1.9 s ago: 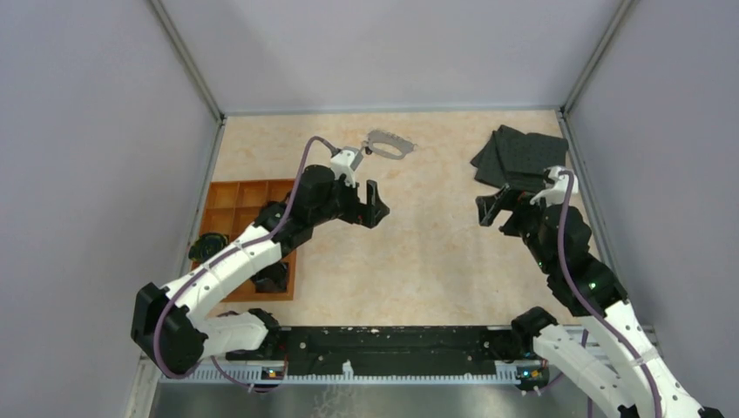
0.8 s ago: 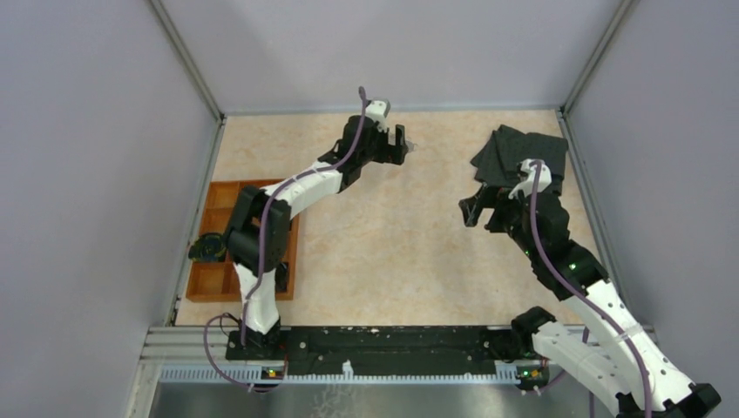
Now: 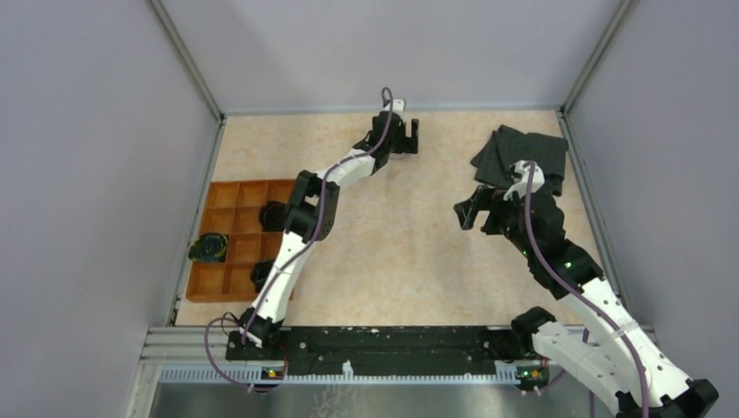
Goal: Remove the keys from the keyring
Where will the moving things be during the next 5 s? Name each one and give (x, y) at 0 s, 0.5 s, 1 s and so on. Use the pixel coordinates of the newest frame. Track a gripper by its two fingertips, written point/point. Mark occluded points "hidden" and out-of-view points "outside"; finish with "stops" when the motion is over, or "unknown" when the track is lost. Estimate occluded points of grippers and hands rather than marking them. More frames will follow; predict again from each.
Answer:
grey metal keyring plate with small rings: (390, 144) hidden hidden (385, 244) (385, 244) (387, 240) (384, 237) (389, 240) stops
robot's left gripper: (389, 140)/(415, 142) (385, 153)/(411, 153) (390, 236)/(416, 241) (358, 232)/(386, 233) (356, 249)/(374, 248) (371, 247)/(375, 246) (373, 246)/(375, 246) (372, 253)/(374, 252) (364, 249)/(371, 248) stops
robot's right gripper: (457, 205)/(489, 205) (455, 209)/(486, 210) (452, 213)/(482, 216) (425, 227)/(451, 229) (401, 242)/(420, 246) (388, 239)/(401, 243) (389, 235)/(400, 240) (376, 233)/(385, 236) (390, 223)/(406, 222) (389, 229)/(403, 223) (387, 225)/(395, 221)

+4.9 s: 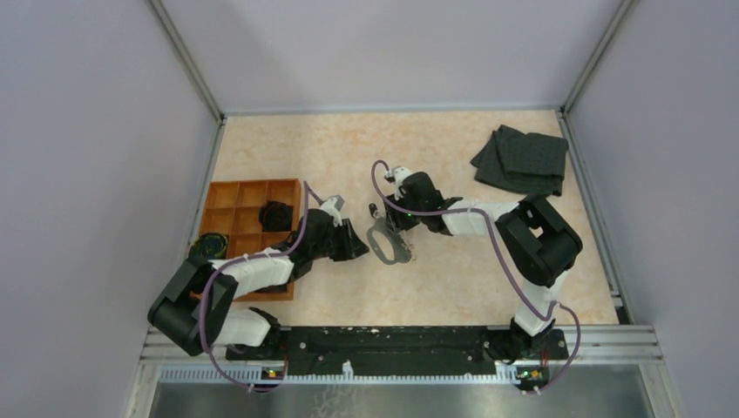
grey metal keyring plate with small rings: (389, 241) (382, 241) (378, 239) (384, 235) (400, 238) (406, 247) (406, 244) (406, 239) (405, 237) (401, 236) (396, 232)
small key with black head: (374, 210) (374, 209) (388, 215) (395, 215) (400, 217) (403, 219) (407, 214) (408, 210) (407, 208) (403, 203) (403, 194)
robot's left gripper: (362, 249)/(368, 248) (362, 249)/(369, 248) (357, 247)/(369, 246) (357, 231)/(371, 234) (366, 218)/(377, 228) (387, 223)/(381, 239) (398, 239)/(387, 259) (398, 241)/(389, 263) (399, 237)/(392, 261) (399, 234)/(390, 259) (389, 241)/(381, 258)
robot's right gripper: (386, 225)/(395, 220) (390, 223)/(390, 223) (389, 217)/(389, 217) (388, 216)/(388, 216) (394, 218)/(394, 218) (403, 222)/(403, 222) (405, 214)/(405, 214) (407, 208)/(407, 208) (406, 207)/(406, 207) (400, 205)/(400, 205) (400, 190)/(400, 190)

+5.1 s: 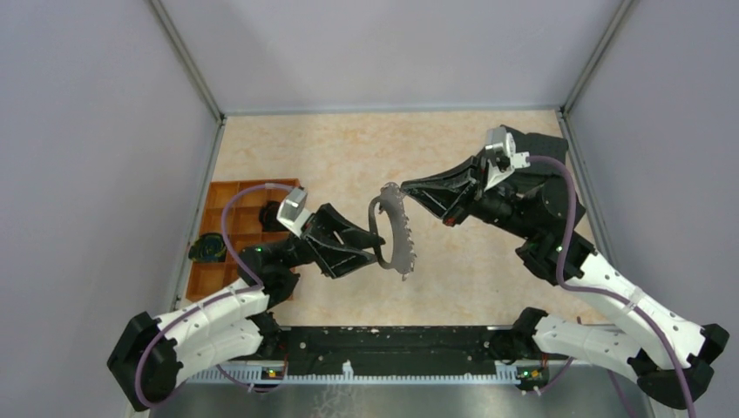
grey metal keyring plate with small rings: (394, 229) (396, 227) (394, 240) (377, 281) (362, 304) (365, 306) (368, 304) (367, 300) (362, 290) (362, 262) (368, 230)
small key with black head: (405, 188) (403, 204) hidden hidden hidden hidden (401, 295) (399, 299) (393, 294) (390, 260) (400, 240)
robot's left gripper: (383, 241)/(376, 257) (386, 232)/(381, 243) (389, 232)/(389, 233) (392, 258)/(392, 258) (363, 301)/(363, 301) (373, 304)/(373, 304) (376, 304)/(376, 304) (374, 298)/(374, 298) (369, 291)/(369, 291) (367, 257)/(367, 257) (374, 227)/(374, 227)
robot's right gripper: (402, 186)/(402, 186) (399, 199)/(399, 199) (405, 207)/(405, 207) (403, 239)/(421, 224) (399, 251)/(417, 237) (398, 268)/(408, 247) (393, 278)/(400, 256) (396, 279)/(403, 257) (405, 270)/(411, 253) (409, 262)/(414, 243) (407, 256)/(412, 233)

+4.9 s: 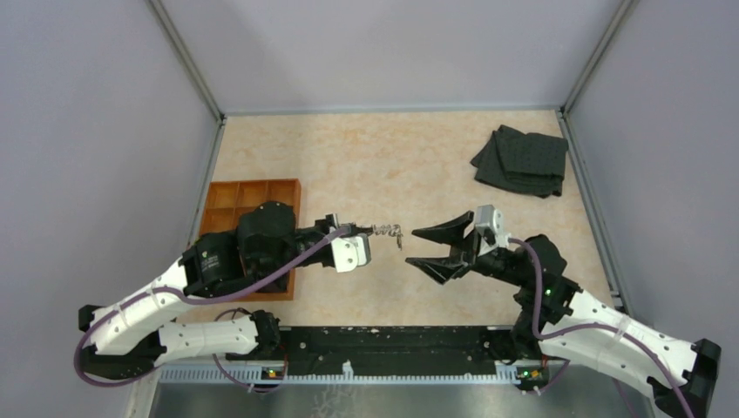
grey metal keyring plate with small rings: (367, 231) (372, 222) (376, 216) (380, 216) (384, 217) (385, 218) (386, 219) (382, 220) (379, 223) (383, 232) (389, 243)
small key with black head: (400, 240) (401, 241) (403, 242) (404, 241) (407, 241) (409, 242) (410, 243) (412, 237) (415, 231) (418, 228) (420, 227)
robot's left gripper: (373, 230)/(373, 230) (381, 221)/(381, 221) (381, 219)/(381, 219) (384, 219)/(384, 219) (388, 219)/(388, 219) (390, 220)/(390, 220) (392, 222)/(392, 222) (390, 223)/(390, 223) (384, 224)/(384, 224) (385, 236)/(385, 236) (395, 250)/(395, 250)
robot's right gripper: (407, 256)/(412, 234) (404, 256)/(407, 230) (404, 257)/(405, 235) (407, 255)/(407, 233) (407, 253)/(408, 234) (406, 252)/(406, 235) (402, 251)/(401, 237) (403, 240)/(403, 240) (411, 228)/(411, 228) stops

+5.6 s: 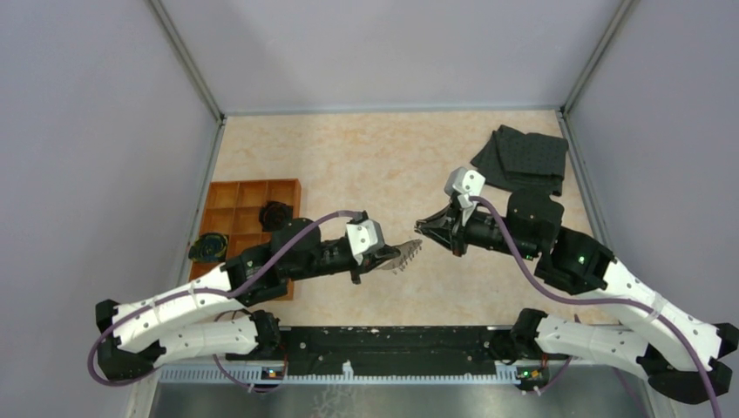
small key with black head: (421, 226) (422, 225) (422, 225) (419, 226) (417, 226) (413, 225) (408, 230) (402, 234) (397, 240) (395, 242) (395, 246)
robot's left gripper: (401, 253)/(401, 253) (398, 247)/(398, 247) (391, 238)/(391, 238) (389, 235)/(389, 235) (393, 247)/(393, 247) (394, 246)/(395, 249) (391, 236)/(394, 253) (395, 230)/(397, 250) (399, 238)/(401, 255) (399, 245)/(400, 257) (398, 248)/(399, 252)
robot's right gripper: (416, 226)/(416, 226) (416, 224)/(416, 224) (418, 224)/(418, 224) (414, 228)/(414, 228) (412, 226)/(412, 226) (408, 223)/(408, 223) (405, 226)/(405, 226) (398, 235)/(398, 235) (393, 240)/(393, 240) stops

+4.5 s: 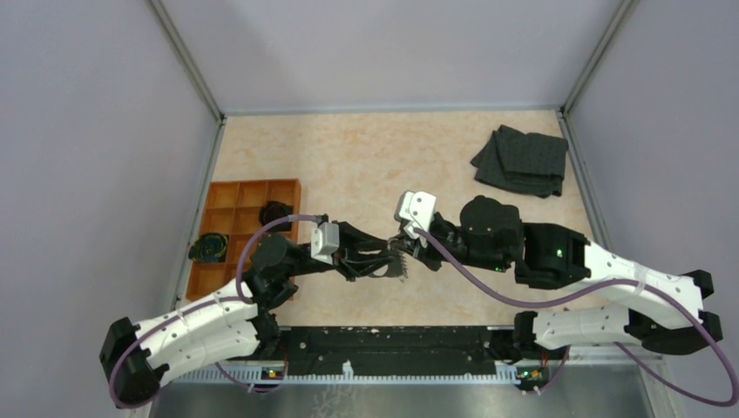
grey metal keyring plate with small rings: (389, 264) (387, 266) (385, 266) (383, 267) (380, 268) (376, 269) (373, 267) (365, 263) (363, 262) hidden hidden
robot's left gripper: (399, 246)/(400, 257) (398, 248)/(399, 252) (398, 253)/(399, 255) (398, 256)/(398, 258) (395, 255)/(395, 256) (390, 252)/(391, 253) (387, 248)/(387, 250) (380, 244)/(381, 245) (382, 247)/(382, 248) (383, 249)/(383, 250) (386, 248)/(387, 251)
robot's right gripper: (391, 242)/(391, 242) (390, 241)/(390, 241) (391, 242)/(391, 242) (392, 242)/(392, 242) (391, 242)/(391, 242) (386, 249)/(386, 249) (384, 253)/(384, 253) (382, 255)/(382, 255) (381, 242)/(381, 242) (380, 237)/(380, 237) (378, 244)/(378, 244)

